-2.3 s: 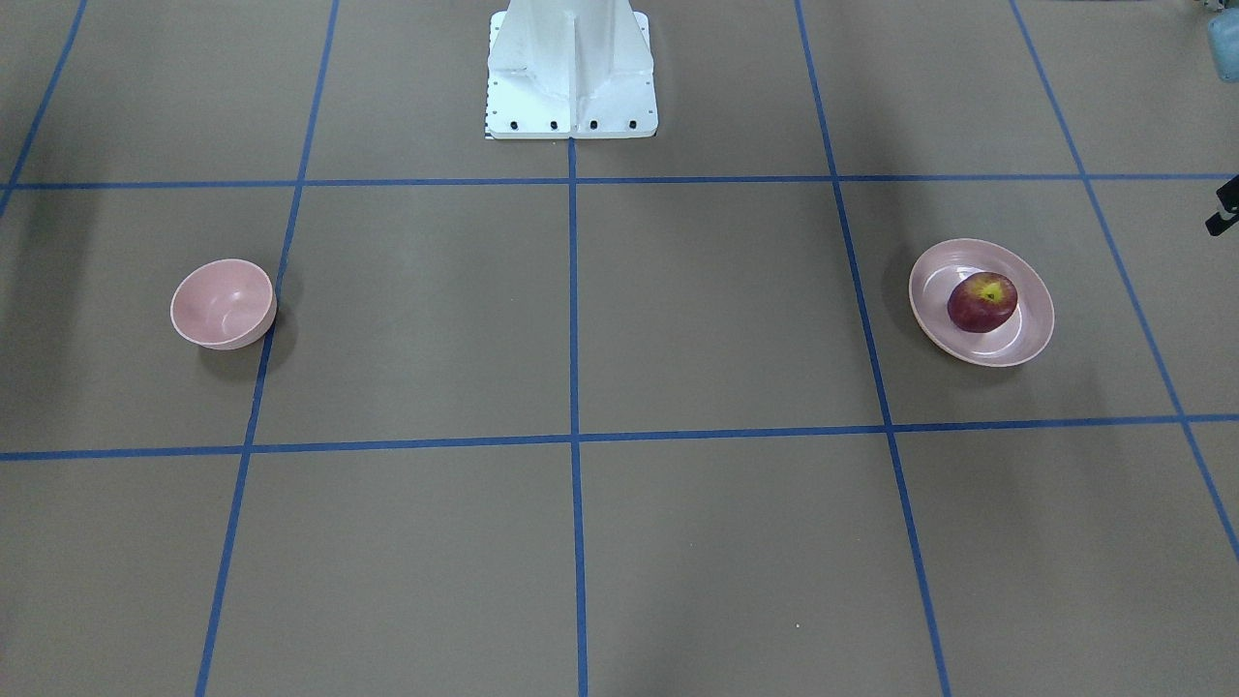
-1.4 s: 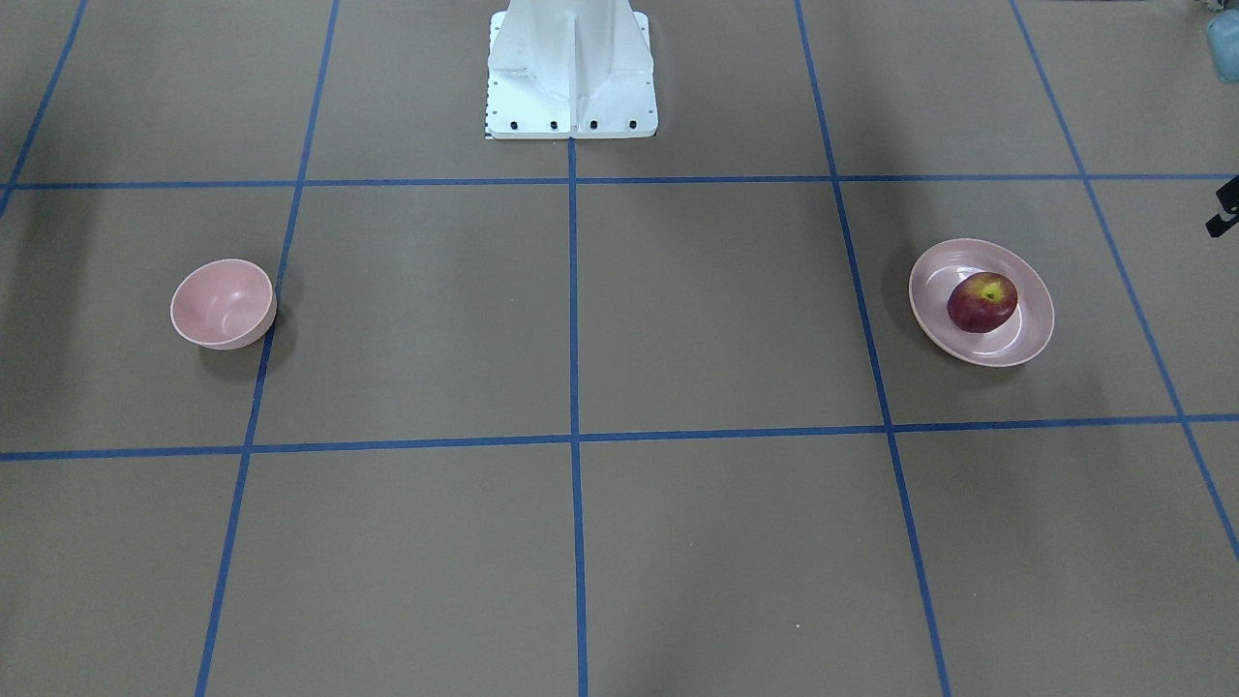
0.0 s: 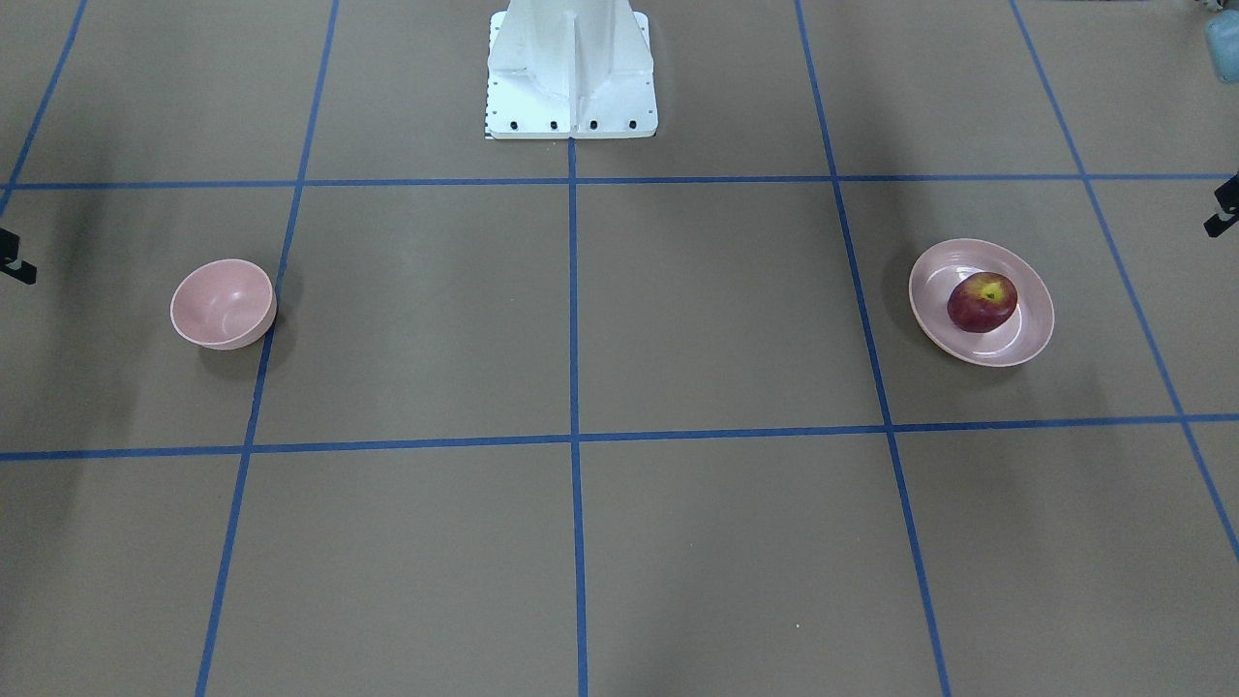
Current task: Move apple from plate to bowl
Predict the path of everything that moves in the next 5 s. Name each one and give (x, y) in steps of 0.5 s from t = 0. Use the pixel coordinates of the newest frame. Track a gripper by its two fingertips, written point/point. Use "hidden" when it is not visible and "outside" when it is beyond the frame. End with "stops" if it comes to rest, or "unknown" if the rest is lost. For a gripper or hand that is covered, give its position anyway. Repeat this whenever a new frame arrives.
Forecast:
small pink bowl: (223, 304) (223, 304) (223, 304) (223, 304) (223, 304) (282, 306) (341, 307) (428, 334) (526, 371) (557, 383) (560, 384)
robot's left gripper: outside/(1214, 232) outside/(1215, 236) outside/(1216, 245) outside/(1216, 249) outside/(1216, 248) outside/(1217, 249) outside/(1216, 252) (1237, 288)/(1169, 281) (1147, 297)/(1080, 289) (1054, 283)/(991, 280) (1030, 274)/(968, 274)
robot's right gripper: (47, 279)/outside (154, 290)/(89, 302) (213, 296)/(149, 306) (229, 301)/(165, 309) (224, 305)/(185, 310) (213, 304)/(210, 304) (290, 314)/(288, 315) (441, 332)/(438, 332) (510, 374)/(507, 374) (525, 383)/(522, 383) (528, 381)/(524, 381)

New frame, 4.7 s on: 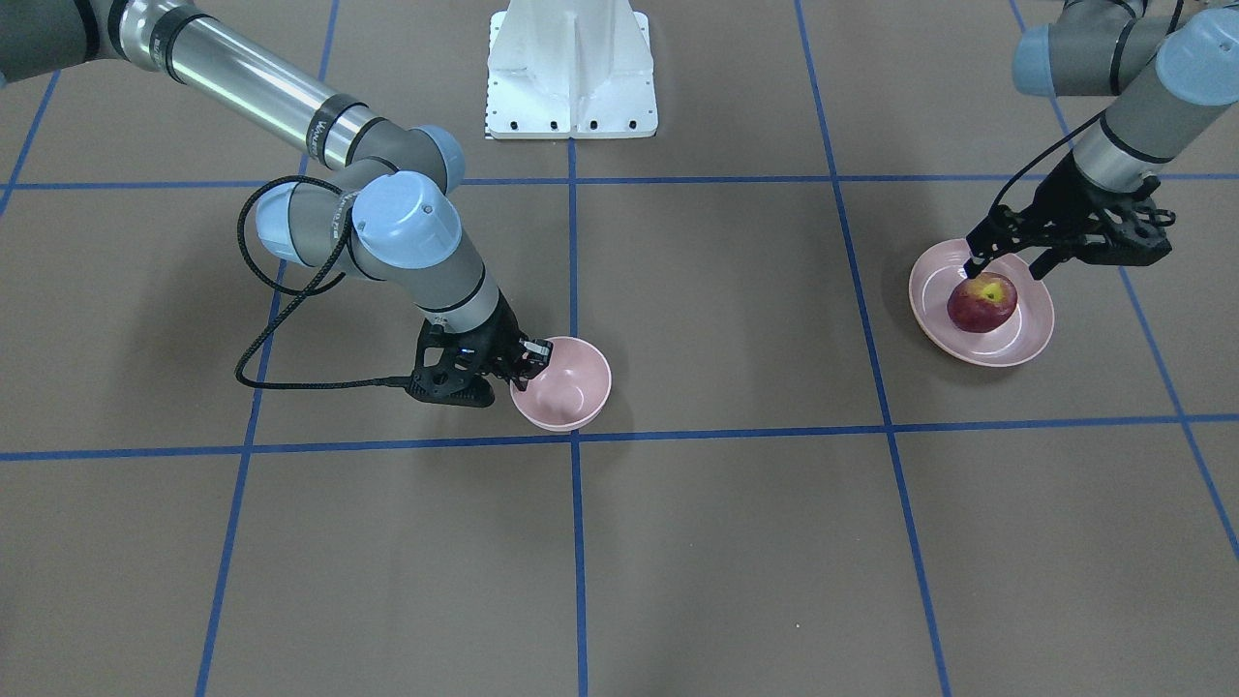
red apple: (982, 302) (982, 302) (982, 302) (983, 303) (985, 304) (895, 319) (769, 341) (643, 363) (593, 376) (561, 386) (559, 388)
robot's left gripper: (1033, 275)/(971, 273) (1031, 279)/(968, 280) (1025, 286)/(962, 287) (1015, 297)/(954, 298) (1017, 306)/(959, 308) (986, 291)/(933, 290) (841, 307)/(781, 308) (682, 353)/(618, 358) (616, 376)/(553, 382) (599, 383)/(539, 387) (595, 385)/(536, 389)
robot's right gripper: (527, 382)/(523, 382) (535, 381)/(519, 380) (555, 375)/(495, 372) (498, 355)/(434, 352) (428, 345)/(365, 341) (312, 329)/(251, 328) (102, 307)/(33, 316) (20, 303)/outside stops

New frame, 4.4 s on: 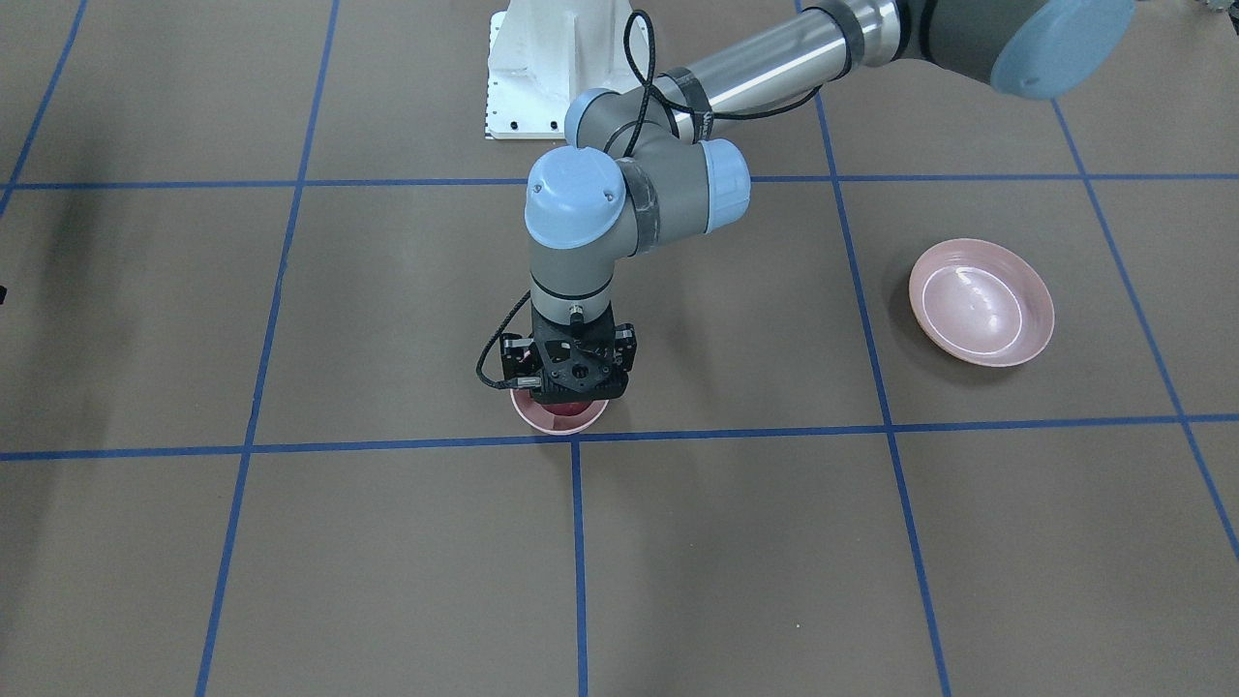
robot's left gripper: (600, 381)/(540, 385) (595, 385)/(536, 389) (598, 381)/(529, 386) (648, 351)/(577, 355) (882, 300)/(809, 287) (1102, 300)/(1030, 281) (1199, 300)/(1127, 281) (1208, 292)/(1137, 280) (1217, 286)/(1147, 279) outside/(1216, 315) outside
robot's right gripper: (16, 300)/outside (16, 300)/outside (17, 301)/outside (18, 303)/outside (17, 301)/outside (3, 302)/outside outside outside outside outside outside

